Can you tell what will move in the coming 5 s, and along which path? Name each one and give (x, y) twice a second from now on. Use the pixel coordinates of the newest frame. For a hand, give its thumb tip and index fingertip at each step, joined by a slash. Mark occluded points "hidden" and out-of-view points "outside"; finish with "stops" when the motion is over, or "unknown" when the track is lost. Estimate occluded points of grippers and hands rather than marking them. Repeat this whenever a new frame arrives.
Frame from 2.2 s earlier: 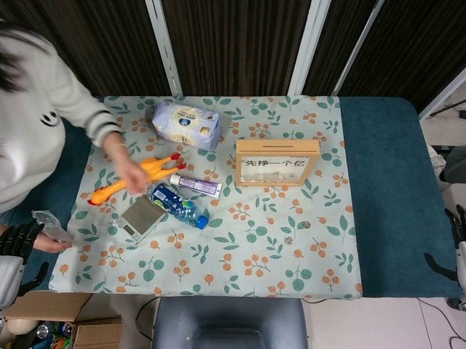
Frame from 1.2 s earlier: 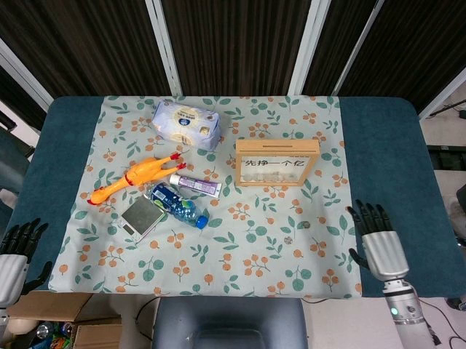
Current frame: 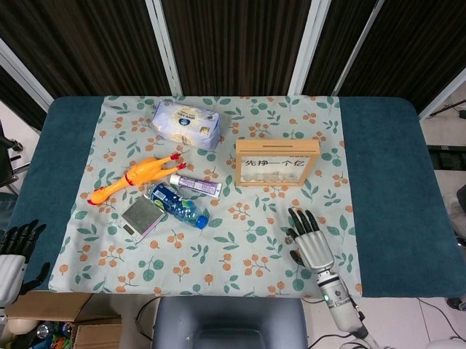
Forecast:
small silver coin: (288, 240) (288, 240) (288, 240) (288, 240) (289, 241) (288, 240) (287, 237) (288, 220) (290, 164) (287, 144) (286, 143)
right robot hand: (291, 252)/(288, 233) (291, 248)/(288, 232) (291, 246)/(288, 237) (290, 245)/(288, 238) (289, 245)/(288, 236) (288, 243)/(288, 236) (288, 239)/(287, 235) (288, 222)/(288, 219) (290, 167)/(291, 162) (287, 146)/(288, 142) (286, 145)/(287, 141)

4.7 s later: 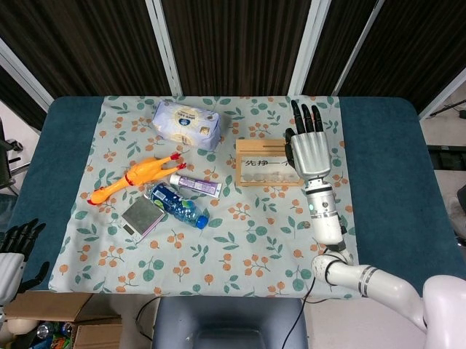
right robot hand: (287, 145)/(288, 141) (285, 145)/(286, 141) (285, 148)/(282, 111) (321, 211)/(317, 177) (330, 237)/(324, 205) (312, 236)/(307, 199) (310, 234)/(309, 214) (309, 232)/(307, 219) (308, 231)/(306, 221) stops

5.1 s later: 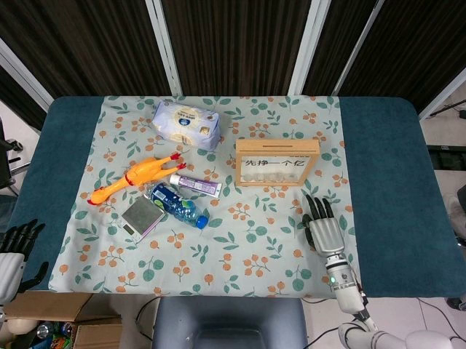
small silver coin: (307, 225) (307, 225) (307, 226) (307, 226) (306, 226) (306, 228) (304, 226) (305, 203) (303, 159) (291, 140) (285, 142)
right robot hand: (307, 228)/(304, 222) (306, 229)/(305, 224) (306, 231)/(307, 225) (306, 232)/(307, 225) (306, 231)/(306, 225) (305, 230)/(306, 225) (303, 228)/(304, 224) (304, 205)/(305, 201) (303, 162)/(304, 157) (291, 142)/(291, 137) (285, 145)/(283, 135)

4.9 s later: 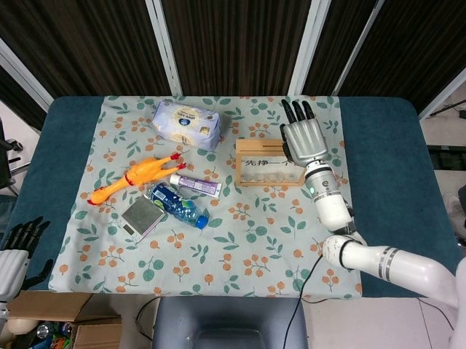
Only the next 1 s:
right robot hand: (285, 145)/(284, 140) (284, 146)/(277, 118) (306, 160)/(300, 116)

